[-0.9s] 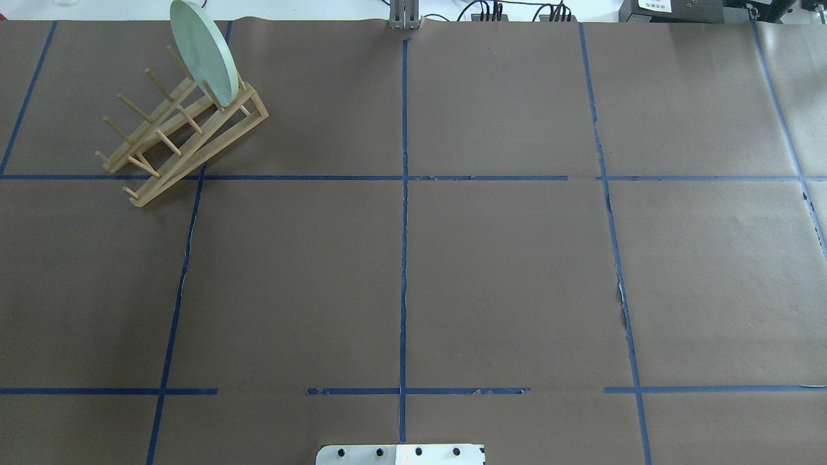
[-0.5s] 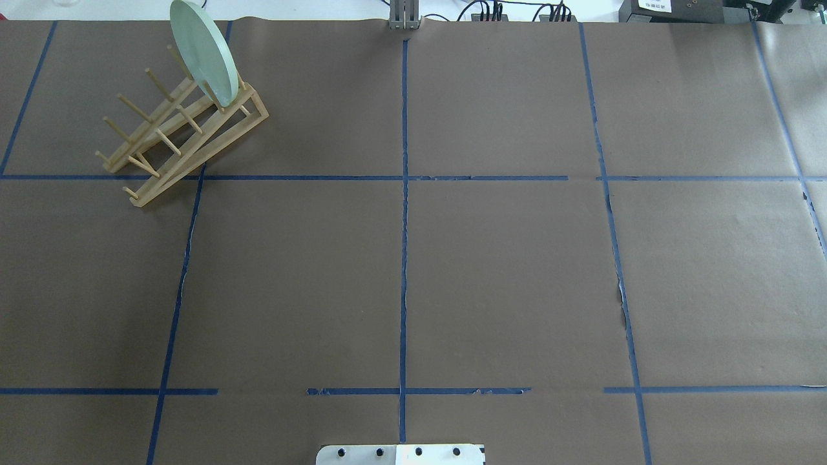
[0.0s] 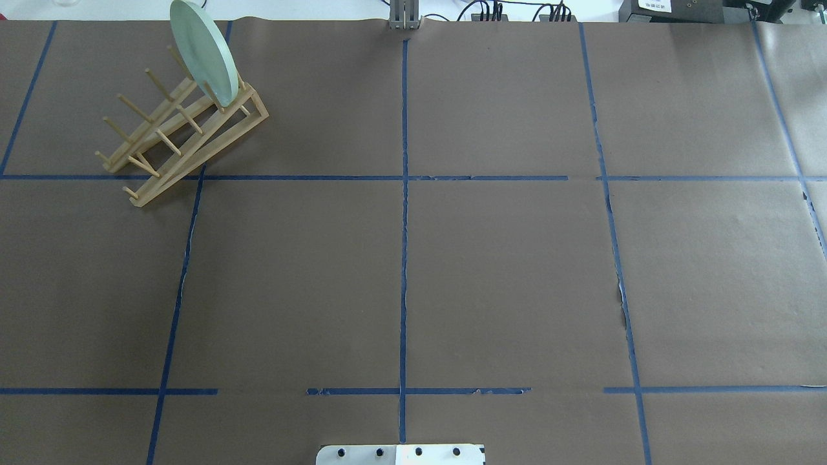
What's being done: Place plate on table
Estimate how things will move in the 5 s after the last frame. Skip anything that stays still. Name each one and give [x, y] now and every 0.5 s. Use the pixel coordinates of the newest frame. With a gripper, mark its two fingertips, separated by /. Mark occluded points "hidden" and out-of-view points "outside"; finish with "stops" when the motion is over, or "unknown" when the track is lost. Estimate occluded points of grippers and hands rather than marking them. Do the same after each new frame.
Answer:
pale green plate: [204, 52] [204, 52] [204, 52] [204, 52] [204, 52] [204, 52] [204, 52] [205, 48] [210, 37] [212, 32] [222, 53]
black robot gripper: outside outside [63, 29]/[21, 43] [95, 29]/[58, 40] [142, 36]/[110, 49] [192, 45]/[167, 62] [198, 32]/[174, 50] [195, 18]/[176, 32] [185, 0]/[174, 9] outside outside

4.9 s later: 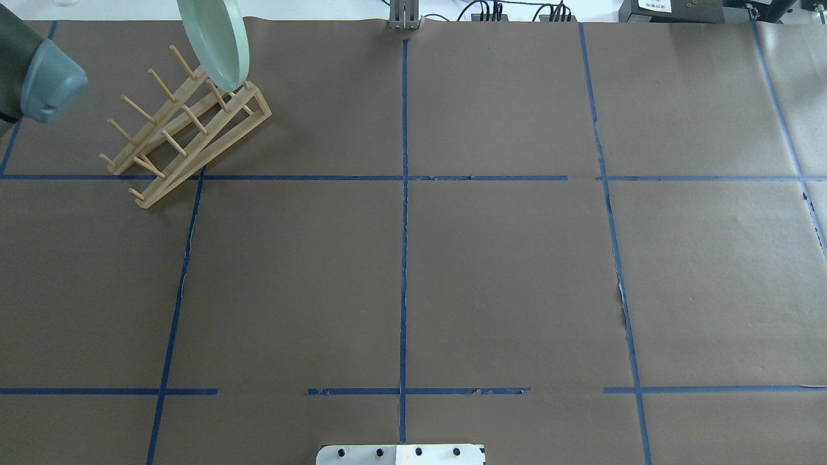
pale green plate: [213, 28] [246, 120] [268, 197] [273, 251] [278, 267] stops
black robot gripper: outside outside [283, 163]/[282, 161] [308, 223]/[306, 226] [318, 239]/[315, 244] [306, 219]/[311, 231] outside outside outside outside outside

